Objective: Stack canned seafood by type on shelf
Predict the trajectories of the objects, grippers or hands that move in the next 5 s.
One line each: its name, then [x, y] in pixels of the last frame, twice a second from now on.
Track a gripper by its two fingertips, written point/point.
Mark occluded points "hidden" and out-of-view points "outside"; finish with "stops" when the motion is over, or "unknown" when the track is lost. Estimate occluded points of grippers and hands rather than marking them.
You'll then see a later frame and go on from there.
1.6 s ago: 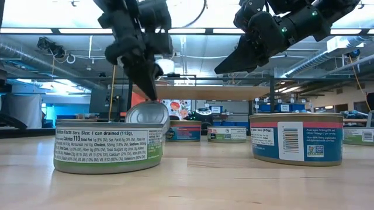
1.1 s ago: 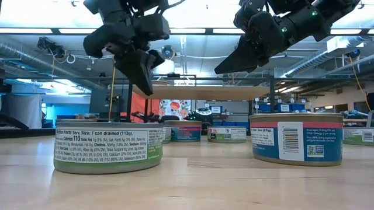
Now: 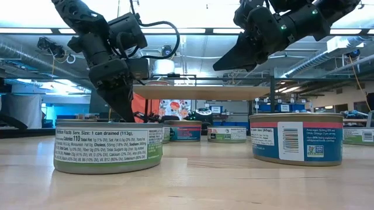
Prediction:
green-labeled seafood can: [148, 135] [150, 135] [151, 135] [153, 135] [152, 135] [151, 135] [148, 131] [144, 126] [140, 121] [126, 118] [116, 118]
blue and pink seafood can: [183, 131] [183, 131] [183, 131] [183, 131] [179, 131] [175, 131] stops
robot's left gripper: [132, 128]/[132, 128] [131, 133]/[131, 133] [132, 133]/[132, 133] [139, 117]/[139, 117] [135, 121]/[135, 121] [147, 127]/[147, 127] [145, 137]/[145, 137] [140, 139]/[140, 139] [144, 134]/[144, 134] [142, 137]/[142, 137] [135, 114]/[135, 114]
robot's right gripper: [214, 68]/[214, 69] [217, 69]/[217, 69] [211, 52]/[211, 52] [207, 65]/[207, 65] [178, 108]/[178, 108] [164, 135]/[164, 135] [160, 123]/[160, 124] [154, 96]/[154, 97] [157, 101]/[157, 102] [158, 97]/[160, 100] [164, 89]/[167, 93]

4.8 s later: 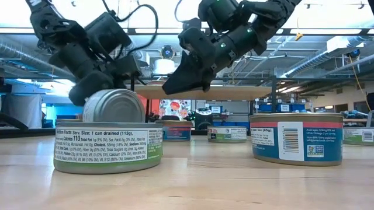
green-labeled seafood can: [114, 118] [119, 118] [124, 118] [128, 118] [125, 118] [120, 118] [121, 118] [126, 118] [130, 118] [133, 114] [155, 83]
robot's left gripper: [138, 128]/[138, 128] [126, 105]/[126, 105] [120, 103]/[120, 103] [121, 101]/[121, 101] [124, 96]/[124, 96] [124, 95]/[124, 95] [126, 98]/[126, 98] stops
robot's right gripper: [164, 89]/[166, 93] [160, 84]/[164, 89] [149, 54]/[152, 63] [150, 36]/[149, 49] [147, 19]/[146, 34] [132, 30]/[130, 43] [128, 59]/[119, 69] [130, 72]/[119, 77] [136, 93]/[125, 97] [138, 104]/[132, 106] [164, 70]/[159, 68]

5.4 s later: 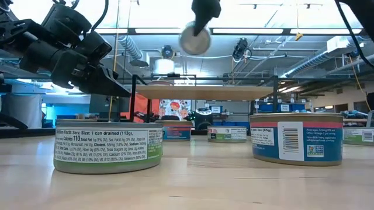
green-labeled seafood can: [195, 38] [216, 61] [237, 83] [237, 86] [238, 89] [238, 89] stops
robot's right gripper: [198, 37]/[199, 33] [232, 74]/[233, 69] [236, 85]/[236, 80] [235, 88]/[236, 80] [239, 83]/[240, 77] [227, 72]/[227, 72] [222, 85]/[222, 85] [226, 87]/[227, 87] [224, 73]/[224, 73] [211, 68]/[211, 68] [208, 56]/[208, 57]

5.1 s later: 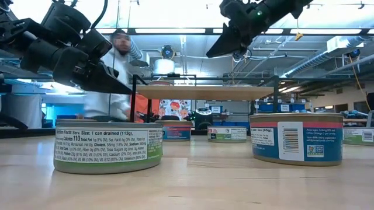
robot's left gripper: [131, 91]/[131, 91] [132, 89]/[132, 89] [133, 90]/[133, 90] [133, 90]/[133, 90] [134, 86]/[134, 86] [135, 86]/[135, 86] [135, 86]/[135, 86] [135, 86]/[135, 86] [135, 86]/[135, 86] [138, 84]/[138, 84] [137, 84]/[137, 84]
robot's right gripper: [207, 56]/[208, 57] [206, 55]/[207, 56] [206, 54]/[206, 55] [206, 54]/[206, 55] [202, 49]/[203, 50] [200, 45]/[200, 46] [199, 44]/[200, 45] [199, 44]/[200, 45] [199, 44]/[200, 45] [199, 43]/[200, 44] [196, 35]/[197, 36]

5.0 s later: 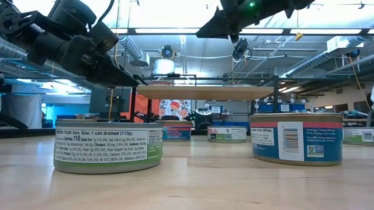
robot's left gripper: [137, 84]/[137, 84] [137, 84]/[137, 84] [137, 84]/[137, 84] [135, 87]/[135, 87] [136, 87]/[136, 87] [139, 84]/[139, 84] [152, 95]/[152, 95] [155, 89]/[155, 89] [154, 90]/[154, 90] [163, 105]/[161, 106] [173, 119]/[171, 122]
robot's right gripper: [196, 35]/[197, 36] [197, 36]/[197, 36] [186, 63]/[187, 63] [179, 79]/[180, 79] [178, 78]/[179, 78] [180, 76]/[181, 76] [184, 81]/[184, 81] [197, 101]/[198, 101] [203, 97]/[203, 97] [208, 100]/[208, 100] [211, 102]/[211, 102]

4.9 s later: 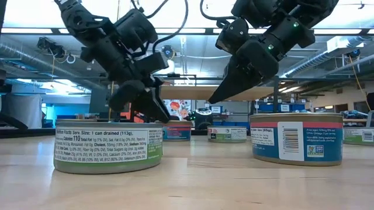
blue and pink seafood can: [174, 131] [174, 131] [173, 128] [170, 115] [168, 102] [166, 87] [169, 68] [164, 70] [158, 74] [155, 78] [159, 80]
robot's left gripper: [171, 119]/[169, 122] [171, 126]/[169, 129] [168, 129]/[168, 129] [163, 116]/[163, 116] [164, 98]/[164, 98] [161, 73]/[161, 73] [167, 57]/[167, 57] [163, 57]/[163, 57] [159, 66]/[159, 66] [157, 69]/[157, 69] [161, 73]/[161, 73]

